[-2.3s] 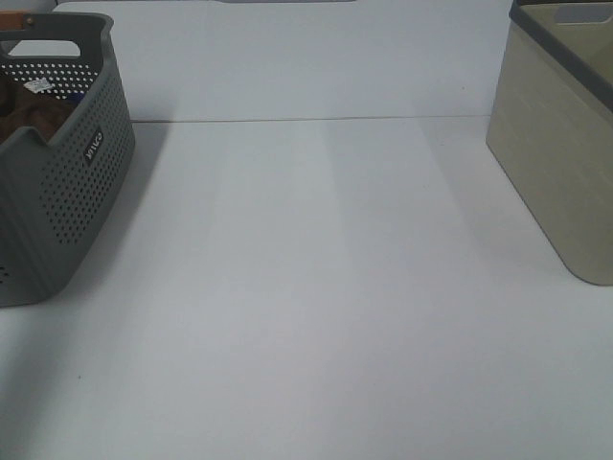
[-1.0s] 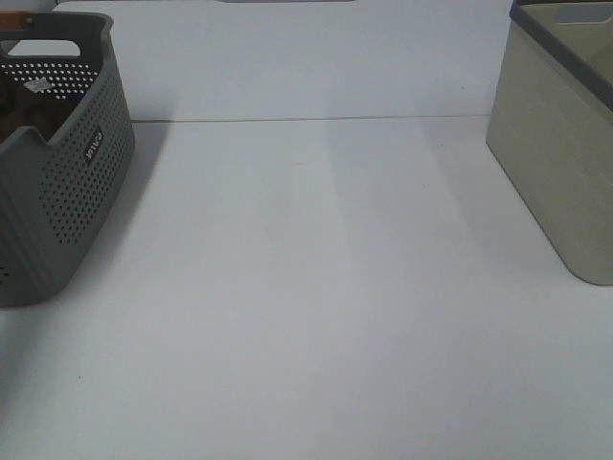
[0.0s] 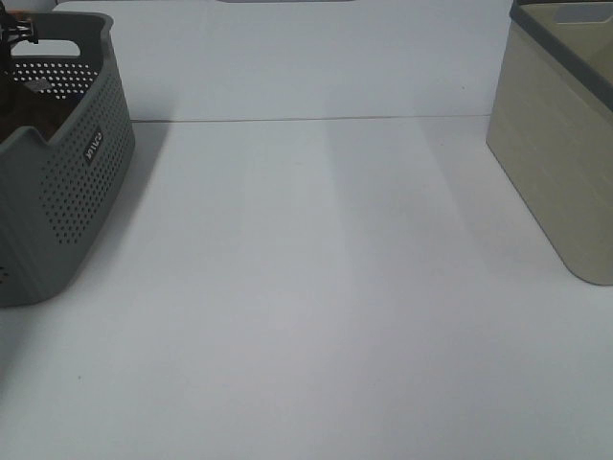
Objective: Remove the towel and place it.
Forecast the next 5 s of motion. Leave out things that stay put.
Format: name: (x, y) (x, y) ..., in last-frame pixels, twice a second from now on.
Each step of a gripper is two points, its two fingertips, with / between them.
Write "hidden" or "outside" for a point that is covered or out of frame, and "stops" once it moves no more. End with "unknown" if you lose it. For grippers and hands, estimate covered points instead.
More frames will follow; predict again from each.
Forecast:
brown towel: (29, 115) (29, 115) (29, 115) (29, 110) (30, 90) (37, 69) (85, 62) (177, 80) (201, 85) (221, 88) (223, 85)
left gripper: (8, 88)/(0, 86) (11, 104)/(0, 102) (11, 107)/(1, 105) (8, 98)/(4, 98) outside outside outside outside outside outside outside
right gripper: outside outside outside outside outside outside outside outside outside (394, 126)/(392, 150) (339, 140)/(340, 161)

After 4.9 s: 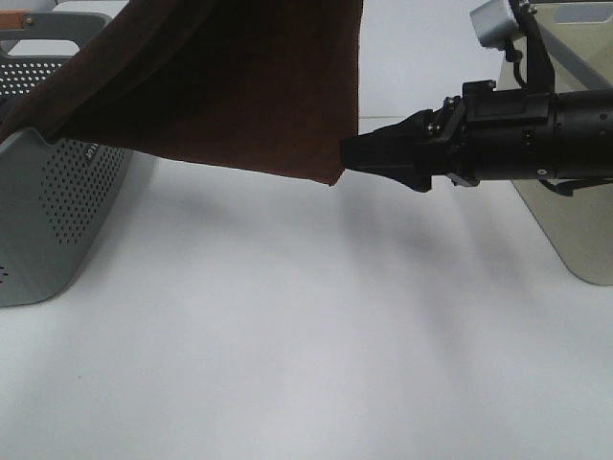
brown towel: (223, 86) (223, 83) (227, 82) (245, 102) (289, 103) (320, 98) (342, 107) (326, 110) (313, 85) (312, 63) (336, 83)
right gripper: (341, 143)/(342, 164) (335, 134)/(336, 153) (338, 130)/(339, 147) (349, 139)/(351, 156) (391, 136)/(395, 151) outside outside outside outside outside outside

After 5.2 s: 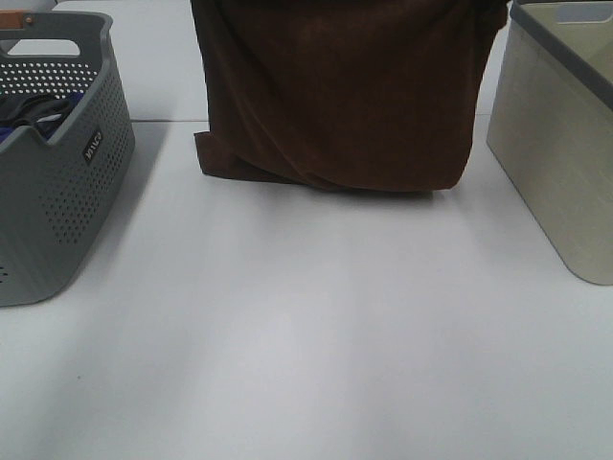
brown towel: (346, 91) (337, 144) (329, 207) (327, 284) (330, 320) (327, 328) (323, 325) stops
left gripper: outside outside (172, 210)/(163, 208) (150, 369)/(139, 368) (163, 458)/(151, 458) (181, 458)/(167, 458) (225, 458)/(108, 448) (227, 368)/(118, 330) (226, 260)/(134, 231) (226, 151)/(148, 141) (259, 136)/(193, 129)
right gripper: outside outside (512, 247)/(523, 255) (565, 385)/(576, 392) (594, 437)/(606, 443) (587, 458)/(602, 458) (556, 458)/(611, 458) (516, 345)/(590, 347) (466, 229)/(532, 230) (413, 117)/(466, 117) (394, 126)/(435, 120)

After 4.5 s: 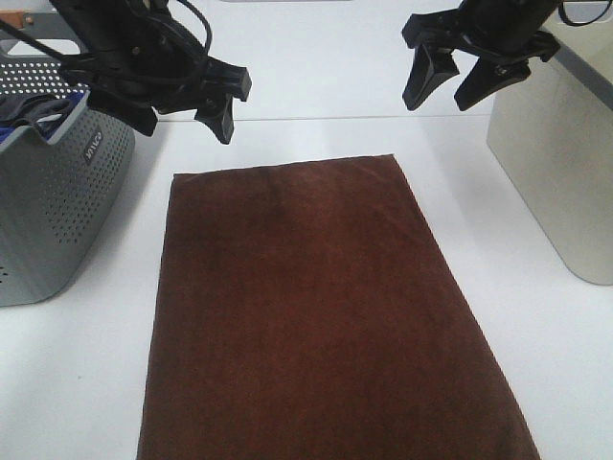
brown towel: (323, 325) (323, 325) (323, 325) (324, 324) (325, 324) (331, 322) (336, 320) (335, 319) (331, 317) (328, 314) (318, 301)
left gripper: (226, 144)/(149, 135) (261, 135)/(196, 129) (266, 139)/(204, 132) (264, 146)/(202, 137) (262, 152)/(200, 142) (258, 162)/(197, 150) (247, 167)/(192, 156) (239, 161)/(196, 155) (236, 159)/(208, 155) (233, 157)/(221, 155) (235, 124)/(229, 124)
right gripper: (410, 109)/(462, 109) (393, 127)/(433, 121) (391, 140)/(419, 135) (392, 151)/(410, 149) (393, 163)/(400, 163) (410, 154)/(416, 154) (420, 142)/(425, 142) (420, 142)/(425, 142) (420, 141)/(425, 141) (420, 140)/(425, 140) (415, 110)/(421, 111)

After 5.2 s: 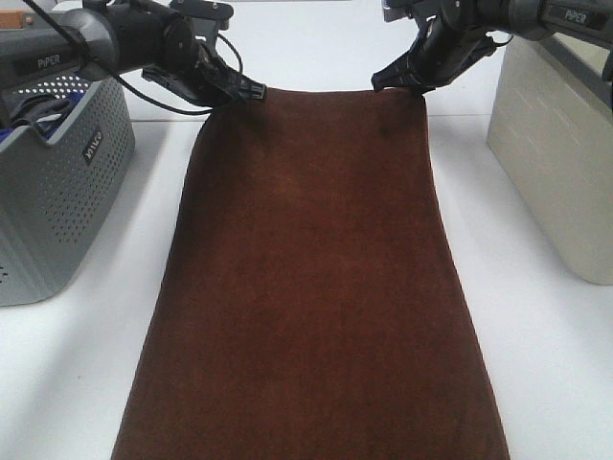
left gripper: (238, 105)/(232, 105) (243, 96)/(238, 96) (244, 102)/(238, 103) (245, 107)/(238, 110) (253, 104)/(234, 129) (252, 74)/(237, 97) (250, 57)/(238, 76) outside outside outside outside
right gripper: (412, 92)/(419, 93) (402, 79)/(409, 81) (396, 91)/(402, 94) (389, 102)/(396, 106) (383, 91)/(390, 111) (384, 70)/(391, 90) (388, 43)/(396, 61) outside outside outside (601, 46)/(611, 44)

